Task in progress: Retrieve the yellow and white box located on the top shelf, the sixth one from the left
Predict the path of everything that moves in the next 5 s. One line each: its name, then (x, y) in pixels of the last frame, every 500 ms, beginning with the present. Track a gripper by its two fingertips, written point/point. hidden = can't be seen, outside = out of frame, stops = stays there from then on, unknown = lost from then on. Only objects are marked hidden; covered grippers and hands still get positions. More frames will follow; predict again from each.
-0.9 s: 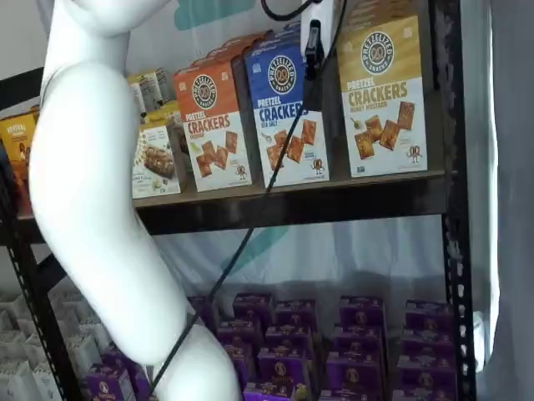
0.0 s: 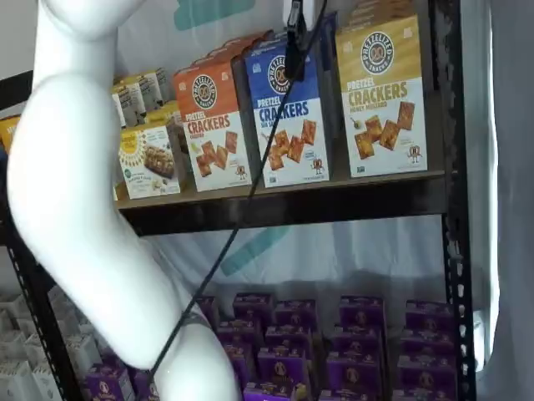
gripper: (295, 75)/(307, 43) (307, 54)/(319, 13) (328, 49)/(336, 8) (340, 57)/(347, 18) (348, 57)/(353, 20) (351, 56)/(355, 23) (354, 53)/(358, 21) (355, 56)/(358, 27) (358, 54)/(360, 29) (359, 54)/(361, 32) (358, 59)/(360, 36)

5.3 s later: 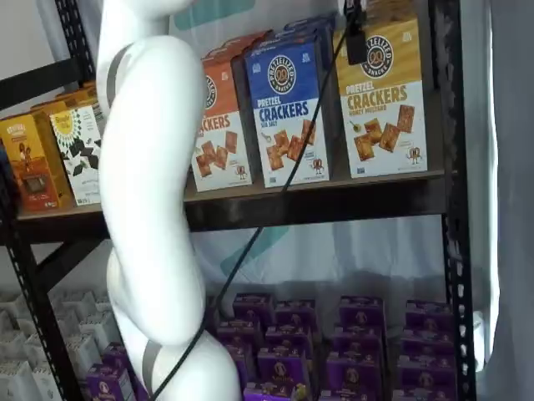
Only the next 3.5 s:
yellow and white pretzel cracker box: (382, 101) (382, 102) (381, 100) (380, 97) (375, 98) (357, 111) (338, 123) (324, 134)
gripper: (358, 59)/(360, 38) (358, 57)/(360, 39) (358, 55)/(360, 39) (359, 53)/(361, 37) (352, 46)/(354, 30) (343, 48)/(346, 32) (322, 67)/(327, 51) (287, 88)/(294, 72)

